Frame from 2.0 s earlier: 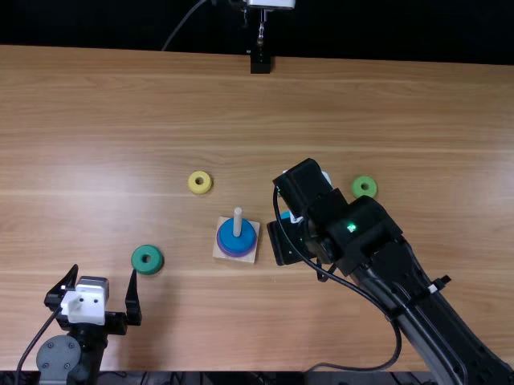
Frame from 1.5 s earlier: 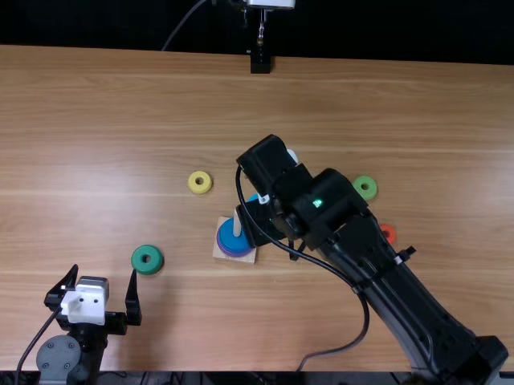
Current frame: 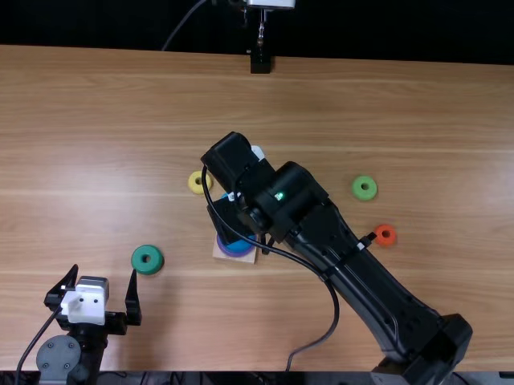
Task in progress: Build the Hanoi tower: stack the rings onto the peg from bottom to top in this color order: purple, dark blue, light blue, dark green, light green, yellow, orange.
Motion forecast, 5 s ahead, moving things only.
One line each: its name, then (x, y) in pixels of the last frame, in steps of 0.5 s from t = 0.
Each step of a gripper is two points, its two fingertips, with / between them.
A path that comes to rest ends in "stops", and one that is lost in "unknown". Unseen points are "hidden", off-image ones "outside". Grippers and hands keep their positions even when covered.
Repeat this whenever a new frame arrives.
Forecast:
light blue ring: (233, 208) (233, 210) hidden hidden (234, 230) stops
robot's right gripper: (219, 222)/(252, 207) (218, 224)/(251, 208) (216, 226)/(254, 207) (197, 209)/(243, 188) (246, 153)/(298, 142) (346, 161)/(401, 162) (397, 206)/(456, 211) (402, 244)/(458, 252) (398, 254)/(453, 262) (385, 258)/(438, 263) (379, 262)/(432, 265)

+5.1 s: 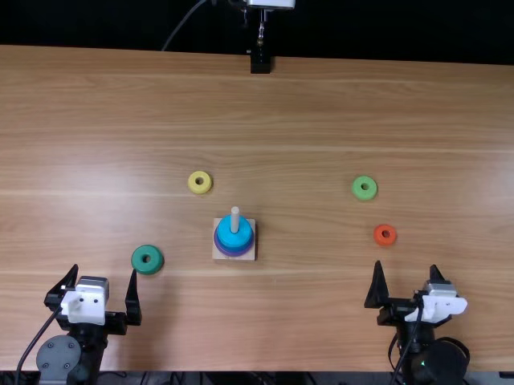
robot's left gripper: (81, 267)/(135, 272) (81, 267)/(135, 272) (81, 267)/(135, 272) (81, 267)/(135, 272) (82, 267)/(136, 272) (63, 262)/(126, 271) (69, 242)/(129, 249) (90, 269)/(142, 273) (111, 259)/(159, 266) (118, 255)/(164, 263) (120, 258)/(166, 265)

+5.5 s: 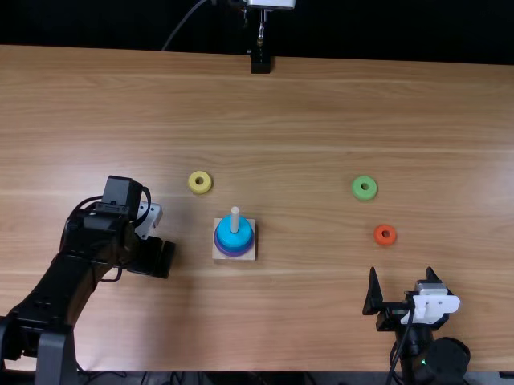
dark green ring: hidden (147, 259) hidden hidden hidden hidden (139, 258) (143, 237) (163, 234) (183, 230) (202, 225)
robot's left gripper: (122, 257)/(167, 265) (131, 245)/(168, 253) (127, 259)/(167, 268) (124, 260)/(168, 271) (128, 258)/(165, 268) (132, 258)/(161, 265) (121, 257)/(152, 264) (130, 227)/(163, 233) (149, 224)/(183, 229) (160, 218)/(196, 224) (189, 216)/(223, 226)

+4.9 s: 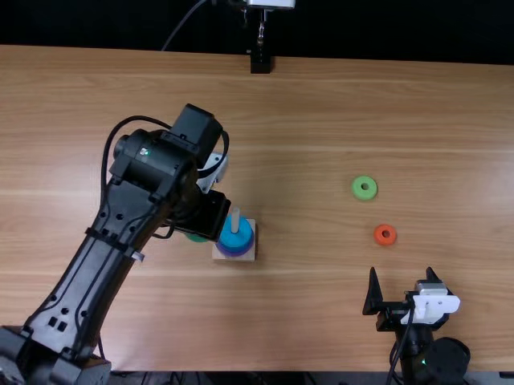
dark green ring: (198, 227) (211, 219) (224, 210) (230, 217) (234, 227) stops
robot's left gripper: (183, 220)/(218, 229) (197, 205)/(231, 214) (211, 202)/(244, 212) (221, 203)/(253, 214) (217, 204)/(257, 218) (203, 186)/(251, 199) (138, 163)/(191, 167) (77, 180)/(136, 181) (79, 246)/(135, 249) (83, 258)/(136, 260) (74, 262)/(128, 262)

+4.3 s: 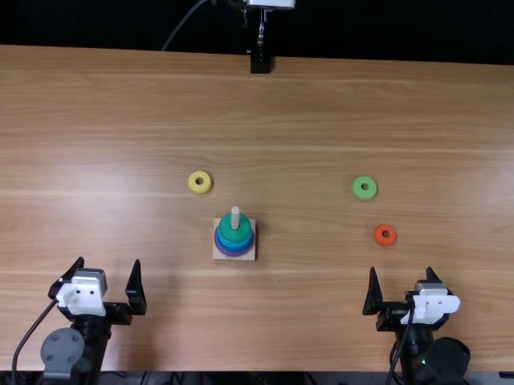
robot's left gripper: (85, 258)/(138, 261) (79, 260)/(132, 261) (76, 269)/(129, 268) stops
robot's right gripper: (372, 269)/(426, 267) (372, 269)/(426, 267) (372, 269)/(426, 267) (372, 269)/(426, 267) (372, 269)/(426, 267) (372, 269)/(426, 267) (390, 261)/(449, 261) (415, 215)/(484, 215) (390, 177)/(447, 176) (351, 180)/(399, 184) (341, 178)/(387, 183)

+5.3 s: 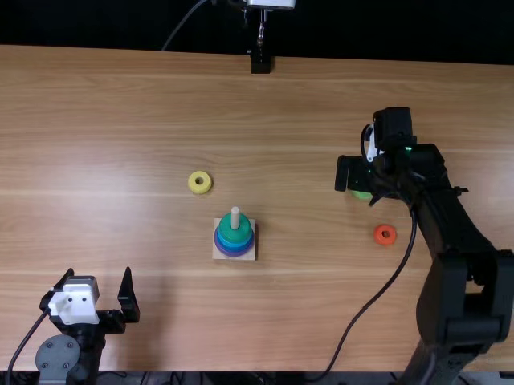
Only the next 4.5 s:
robot's right gripper: (338, 176)/(383, 181) (336, 181)/(379, 186) (335, 179)/(377, 183) (344, 182)/(368, 185) (345, 206)/(371, 208) (308, 191)/(337, 187) (258, 207)/(287, 195) (235, 207)/(264, 192) (227, 208)/(255, 193) (218, 214)/(245, 198)

